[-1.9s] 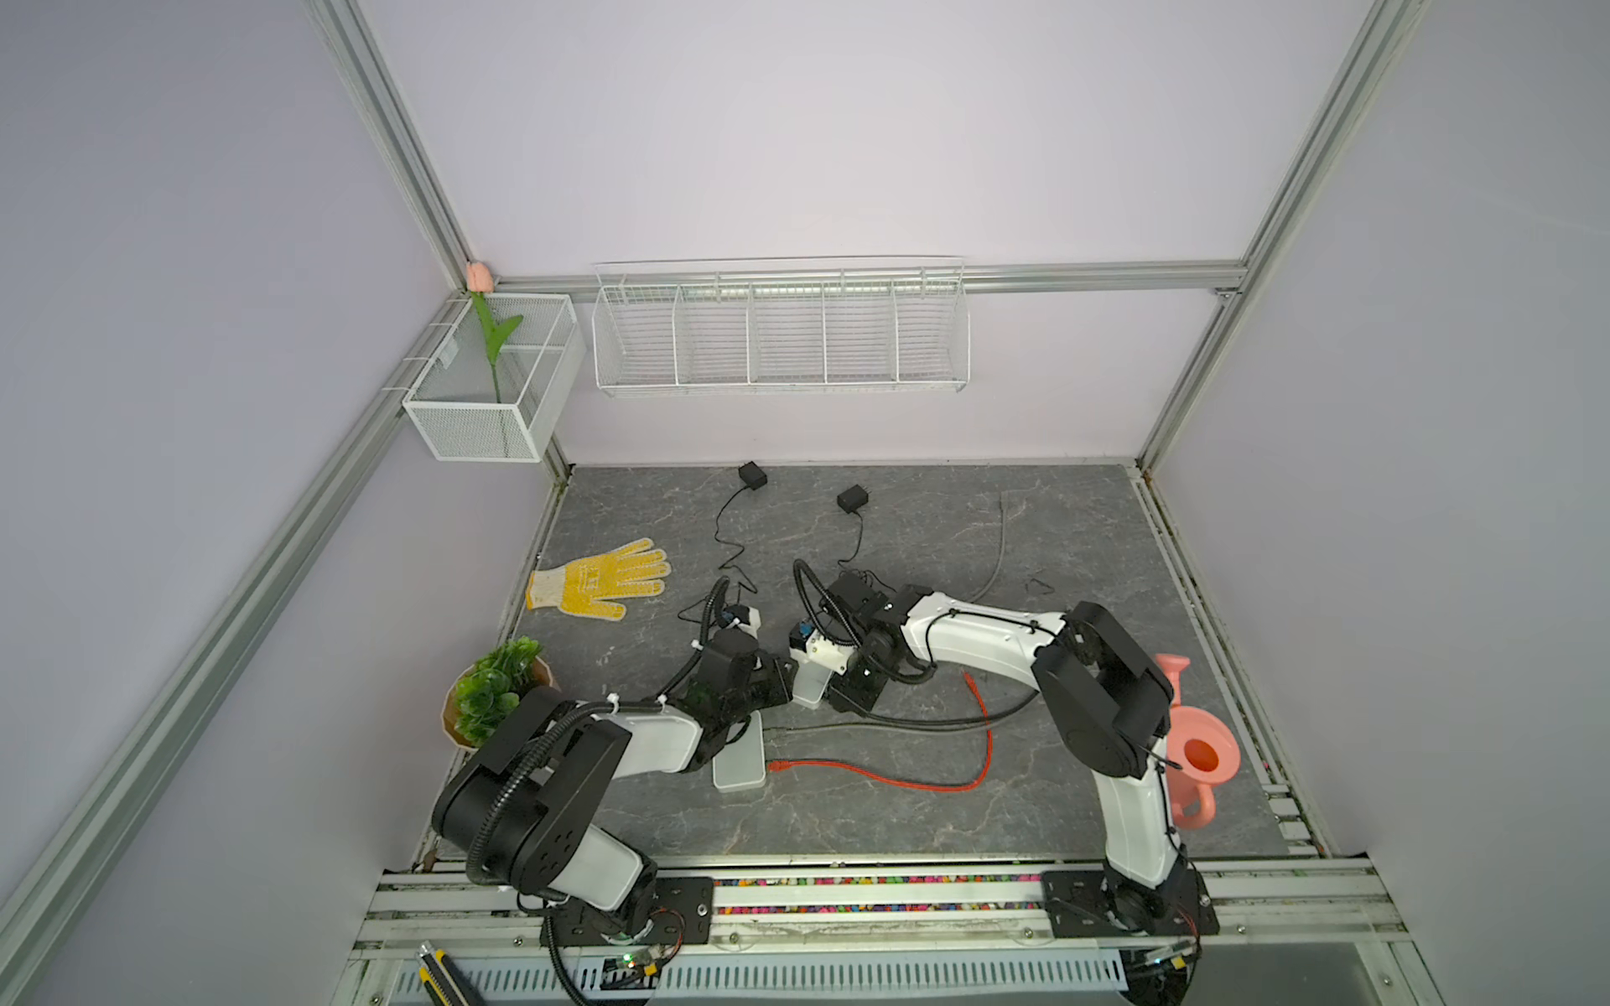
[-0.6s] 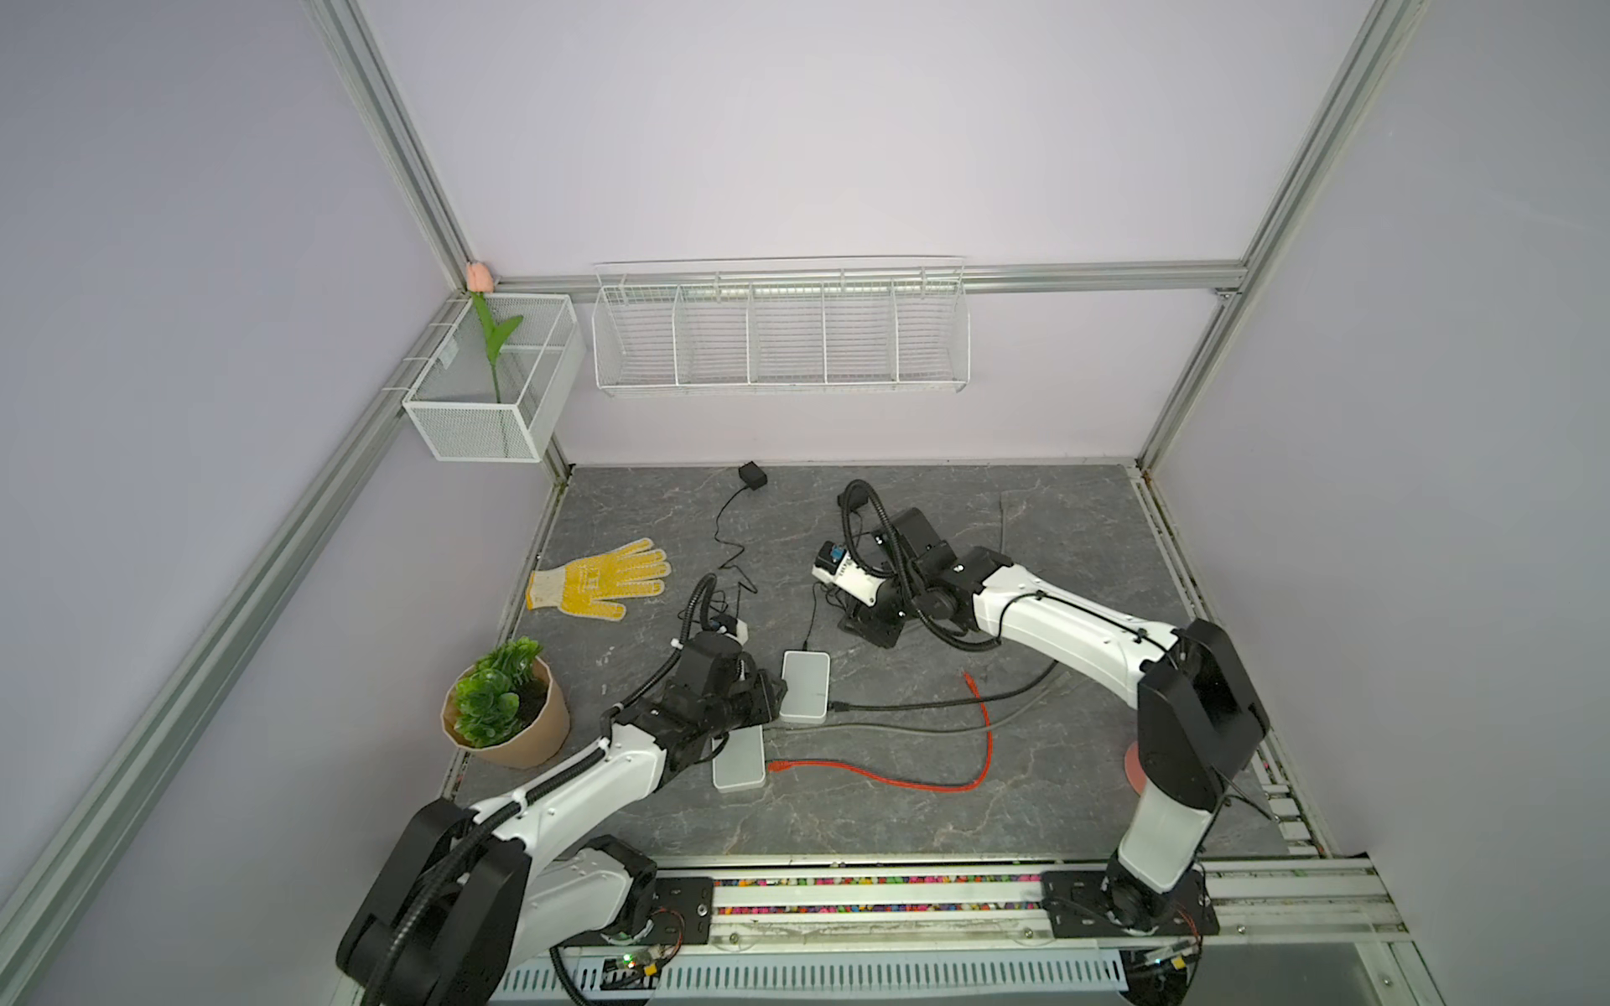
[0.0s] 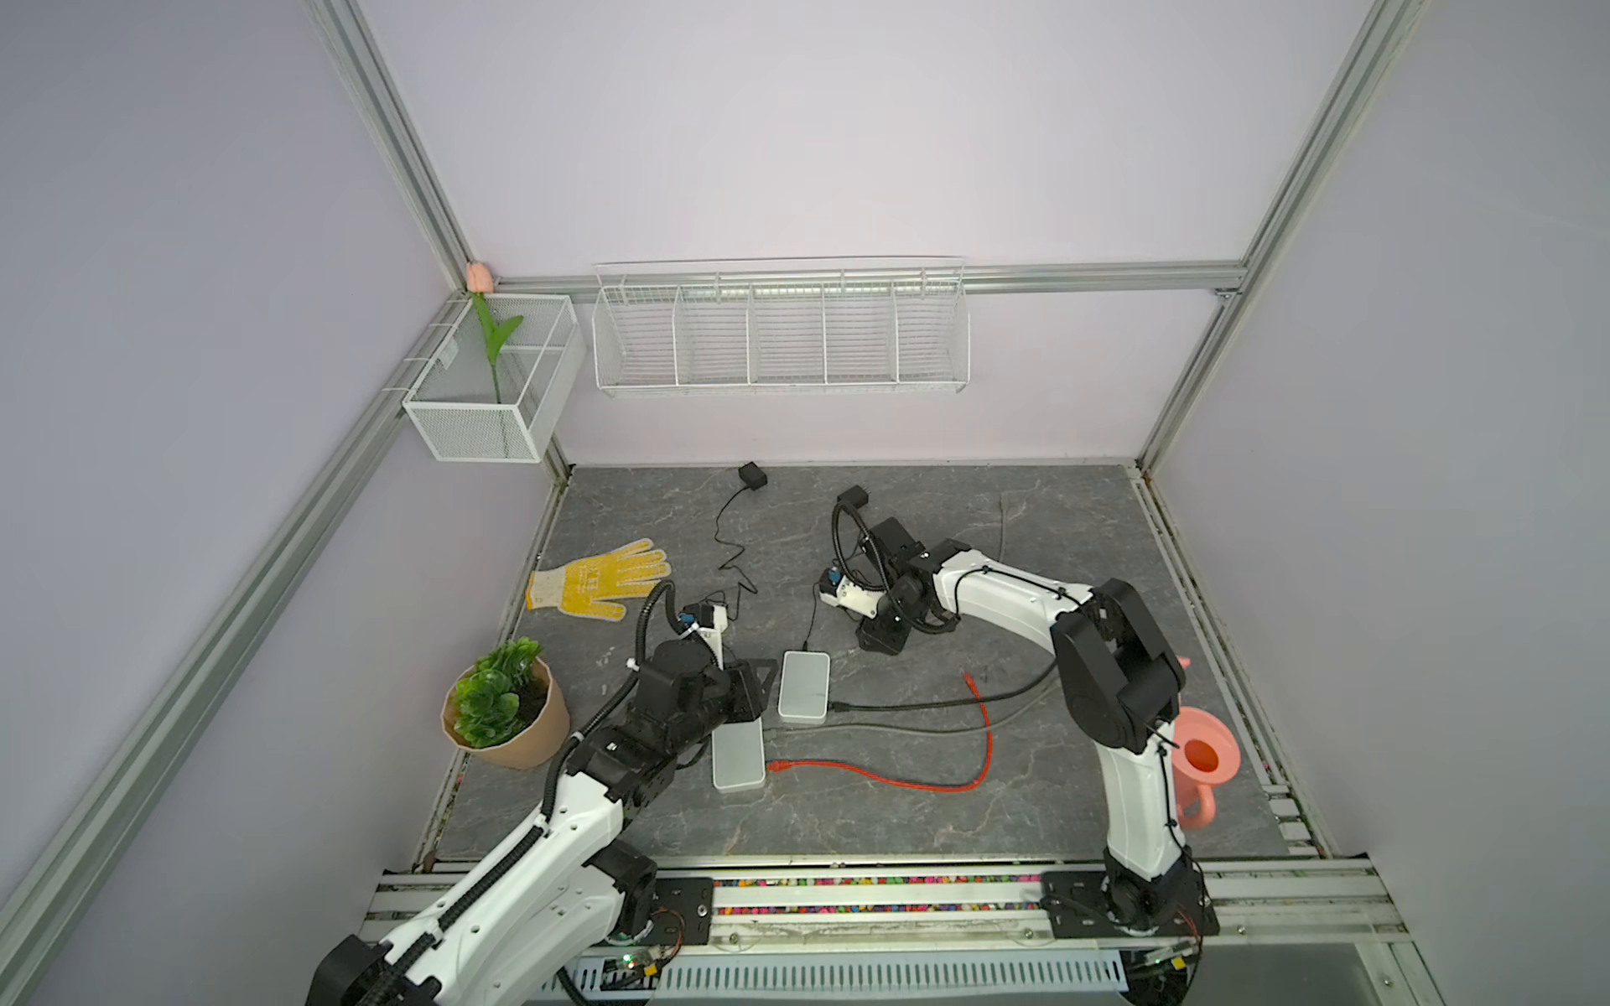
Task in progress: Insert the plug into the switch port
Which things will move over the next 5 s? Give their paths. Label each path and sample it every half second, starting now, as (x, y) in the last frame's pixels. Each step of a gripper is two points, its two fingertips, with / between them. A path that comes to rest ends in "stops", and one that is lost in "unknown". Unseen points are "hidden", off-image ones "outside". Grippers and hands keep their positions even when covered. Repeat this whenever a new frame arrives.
grey ethernet cable: (966, 599) (968, 601) (973, 608) (979, 616) (968, 647) (954, 673) (956, 694) (956, 699) (956, 703) (954, 694) (951, 682)
left gripper: (767, 692)/(775, 666) (771, 689)/(779, 663) (786, 677)/(794, 651) (800, 665)/(810, 638) (810, 656)/(823, 627) (823, 647)/(831, 622) (835, 644)/(818, 622) (837, 646)/(823, 629) (832, 646)/(824, 634) (823, 644)/(818, 633) (815, 641)/(810, 629)
right gripper: (858, 639)/(865, 646) (859, 646)/(866, 653) (871, 644)/(879, 651) (884, 642)/(891, 650) (883, 656)/(891, 664) (862, 647)/(870, 655) (852, 649)/(857, 656) (845, 649)/(850, 657) (843, 654)/(848, 662) stops

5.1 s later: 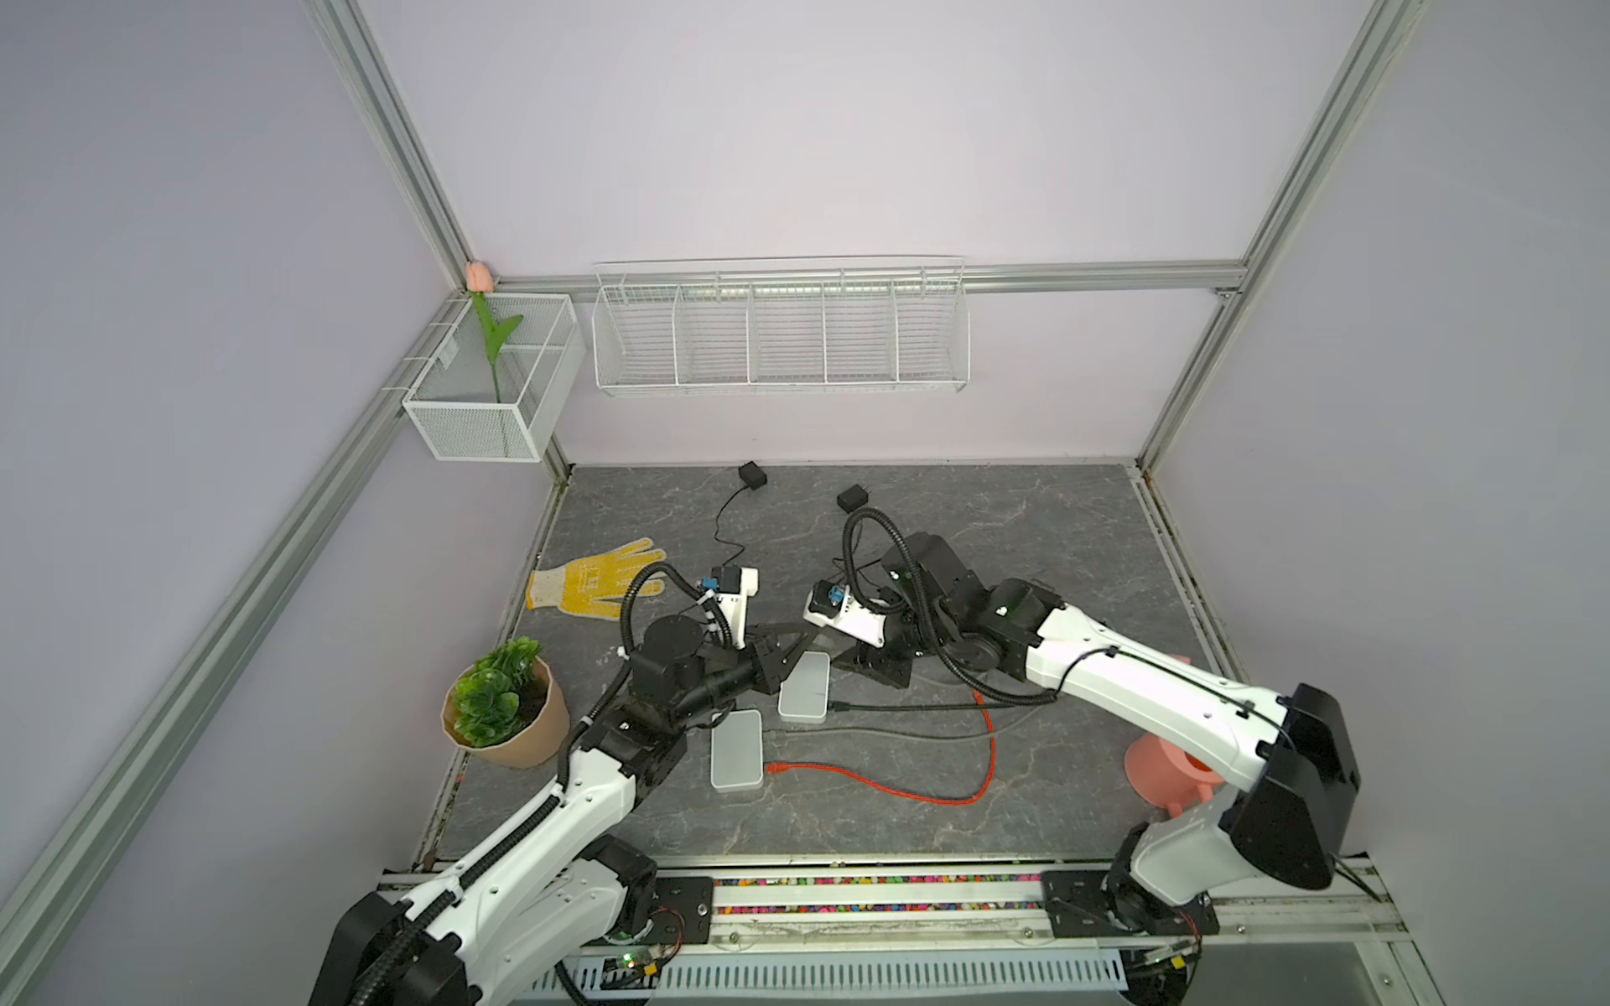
grey ethernet cable: (951, 682) (951, 682) (951, 679) (951, 689) (952, 699) (956, 710) stops
left gripper: (815, 641)/(810, 629) (813, 641)/(808, 629) (810, 639)/(802, 629) (740, 621)/(722, 596) (771, 620)/(753, 610) (802, 632)/(783, 619) (825, 659)/(813, 644) (830, 659)/(823, 644) (825, 649)/(815, 636) (805, 638)/(793, 627) (776, 616)/(761, 604)

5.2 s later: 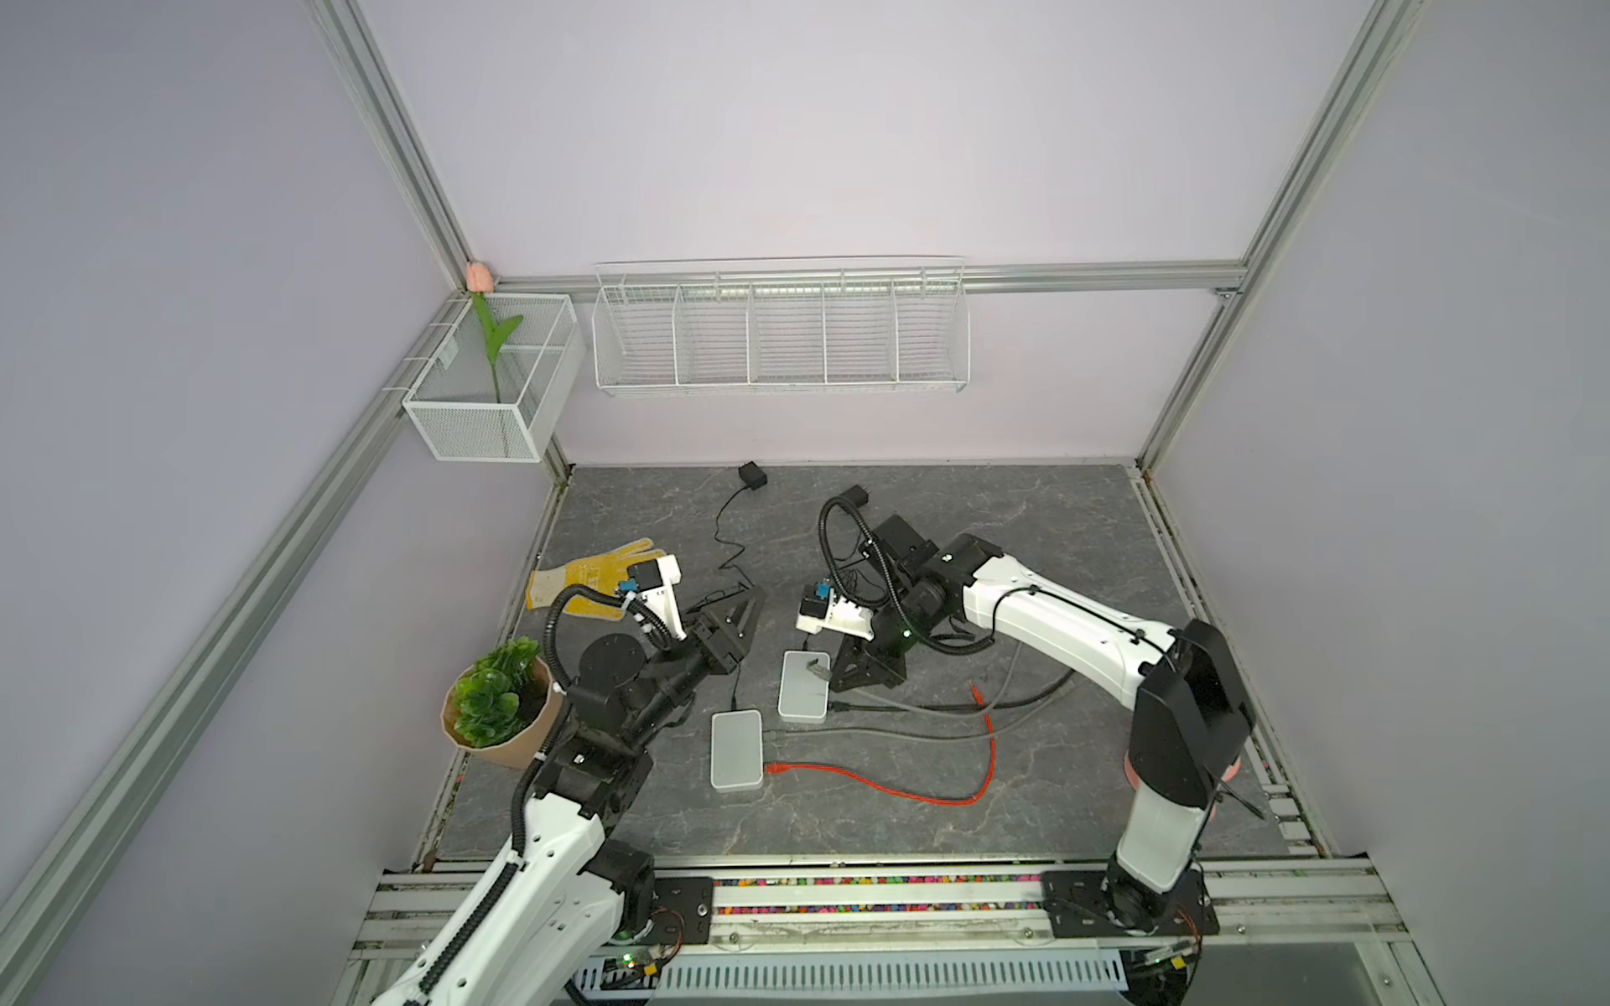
grey ethernet cable: (951, 714) (956, 679) (961, 644) (961, 644) (961, 644) (961, 644) (961, 644) (961, 644) (964, 634) (969, 619) (976, 576)
left gripper: (762, 604)/(745, 591) (779, 639)/(765, 625) (795, 674)/(785, 659) (797, 672)/(787, 656) (797, 672)/(787, 656) (797, 673)/(787, 656) (800, 672)/(790, 656) (797, 674)/(790, 656) (799, 663)/(796, 642) (802, 644)/(808, 619) (919, 612)/(890, 576)
right gripper: (828, 682)/(835, 689) (838, 683)/(847, 690) (848, 684)/(858, 692) (845, 689)/(855, 697) (843, 689)/(853, 697) (843, 687)/(853, 695) (843, 684)/(853, 692) (837, 682)/(847, 690) (848, 639)/(858, 647) (870, 573)/(881, 581) (933, 500)/(942, 509)

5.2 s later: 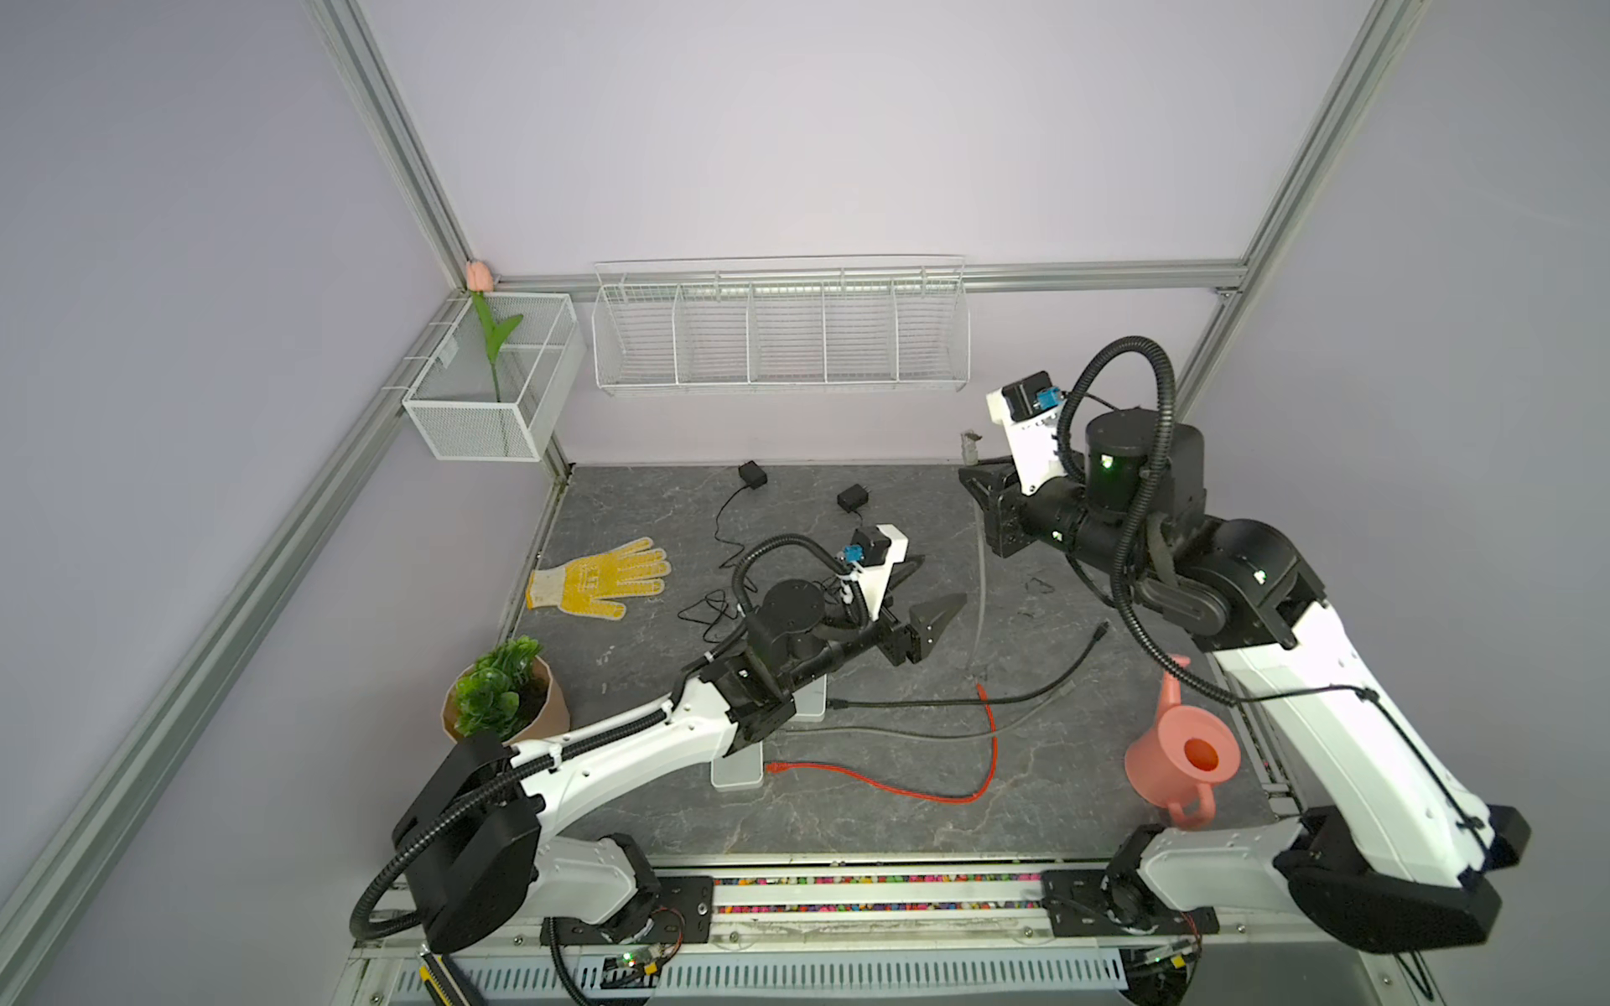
grey ethernet cable: (979, 558) (983, 541) (996, 532) (1043, 515) (1038, 533) (1021, 530) (1005, 520) (939, 515) (918, 520) (932, 533) (938, 558)
left gripper: (966, 599)/(923, 558) (1015, 595)/(974, 552) (1013, 594)/(981, 571) (989, 606)/(971, 598) (998, 623)/(964, 592) (999, 619)/(971, 594) (997, 610)/(979, 600) (966, 568)/(953, 561) (959, 553)/(948, 544) (965, 557)/(954, 544) (933, 549)/(918, 520)
right gripper: (958, 470)/(966, 480) (968, 468)/(976, 479) (997, 460)/(1003, 470) (1046, 434)/(1053, 444) (1041, 442)/(1046, 454) (1037, 431)/(1042, 443) (1039, 413)/(1044, 424) (1019, 519)/(1041, 559) (984, 599)/(993, 644) (948, 630)/(931, 658) (934, 611)/(933, 626)

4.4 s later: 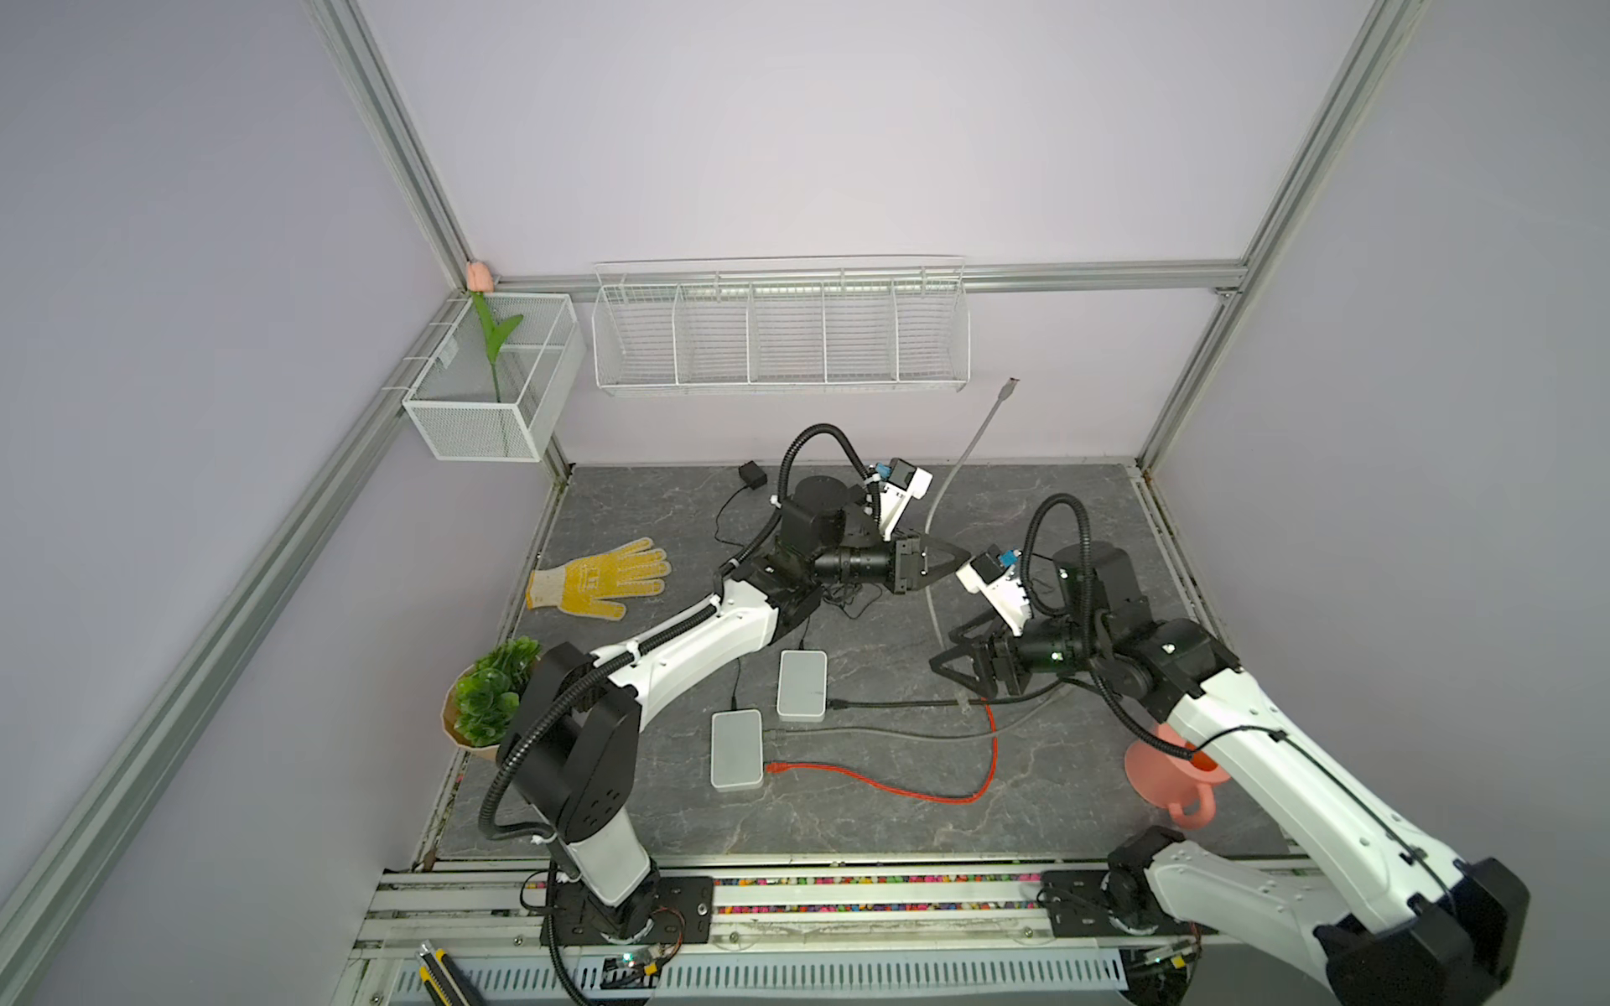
grey ethernet cable: (931, 528) (937, 553) (962, 533) (990, 483) (983, 488) (981, 488) (974, 488) (943, 514) (926, 550) (927, 599) (918, 636)
left gripper: (971, 558)/(961, 548) (940, 550)/(925, 525) (908, 570)/(890, 541) (893, 603)/(875, 582) (908, 596)/(892, 575) (926, 589)/(913, 573) (926, 586)/(916, 576) (903, 588)/(896, 580) (894, 597)/(888, 590) (895, 634)/(888, 627) (884, 664)/(878, 657)
right gripper: (951, 634)/(931, 664) (937, 615)/(932, 633) (934, 576)/(938, 586) (943, 529)/(945, 539) (941, 520)/(942, 530) (936, 526)/(938, 536) (928, 523)/(931, 533) (953, 532)/(940, 566) (976, 585)/(959, 622) (959, 622)/(942, 658) (915, 643)/(904, 665)

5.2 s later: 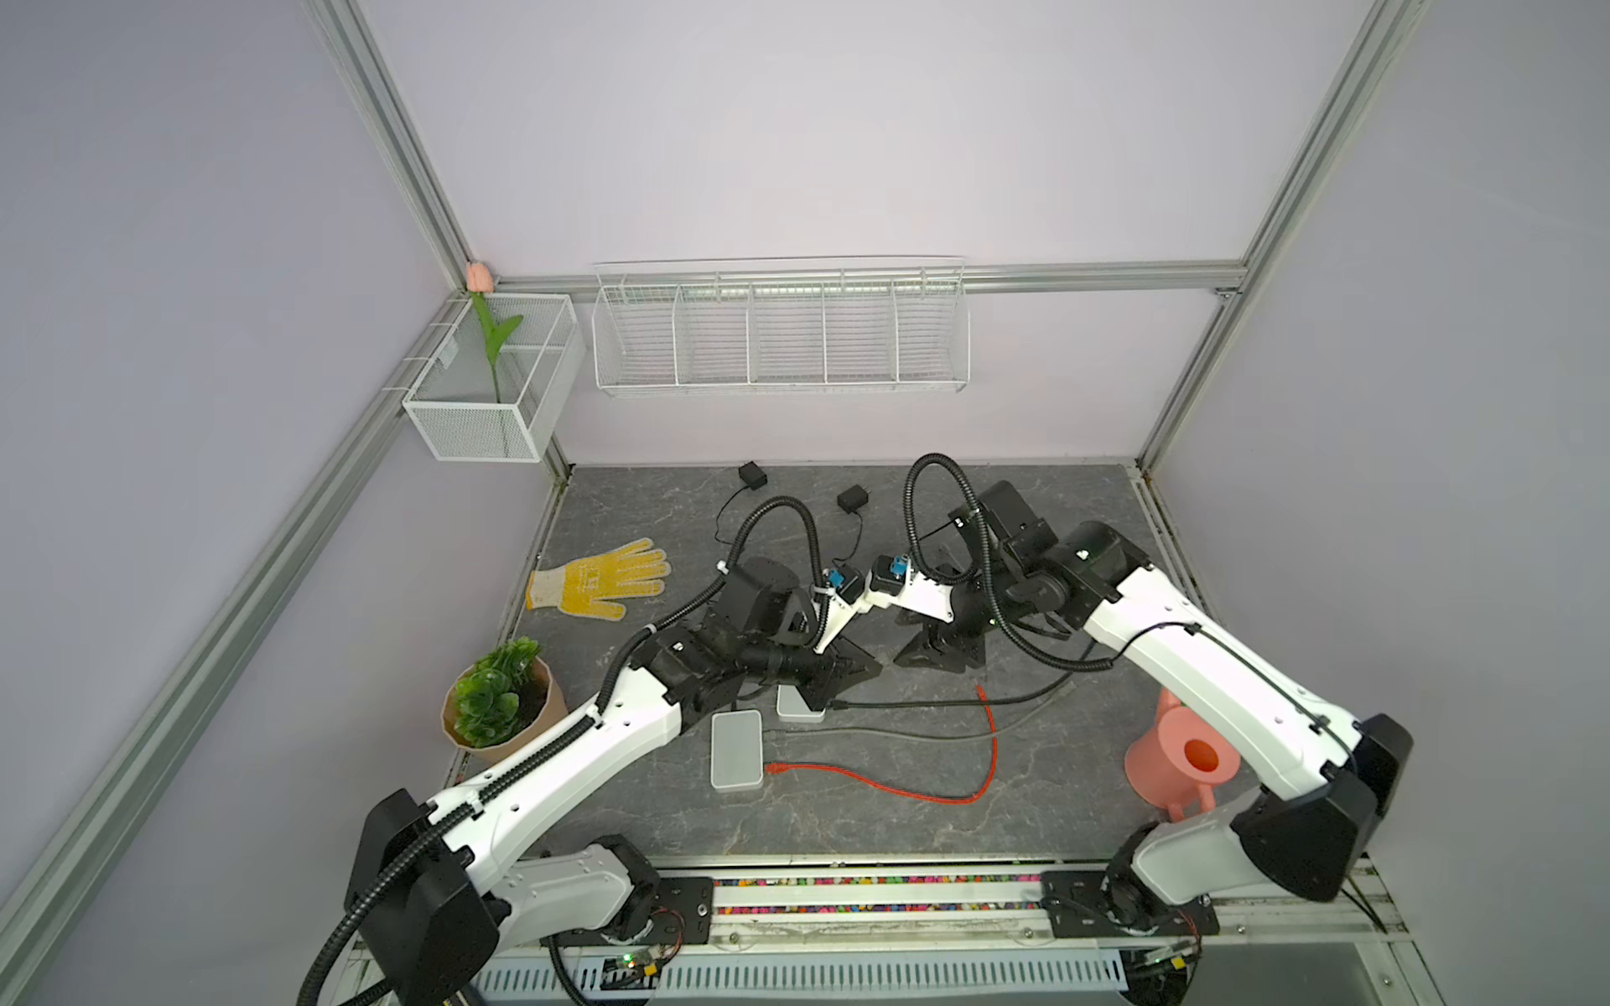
grey ethernet cable: (916, 644) (910, 649) (905, 653) (901, 656) (905, 654) (911, 653) (919, 642) (959, 619) (969, 624) stops
left gripper: (881, 669)/(875, 661) (872, 679)/(867, 672) (864, 684)/(859, 676) (858, 686)/(853, 678) (860, 685)/(855, 675) (863, 683)/(857, 673) (855, 669)/(842, 652) (788, 643)/(793, 620) (797, 663)/(797, 641) stops
right gripper: (903, 646)/(893, 661) (900, 654)/(892, 671) (890, 654)/(883, 670) (883, 655)/(876, 672) (883, 658)/(879, 681) (883, 666)/(883, 688) (881, 662)/(882, 677) (892, 639)/(902, 651) (875, 672)/(883, 682) (860, 682)/(867, 692) (858, 682)/(865, 692)

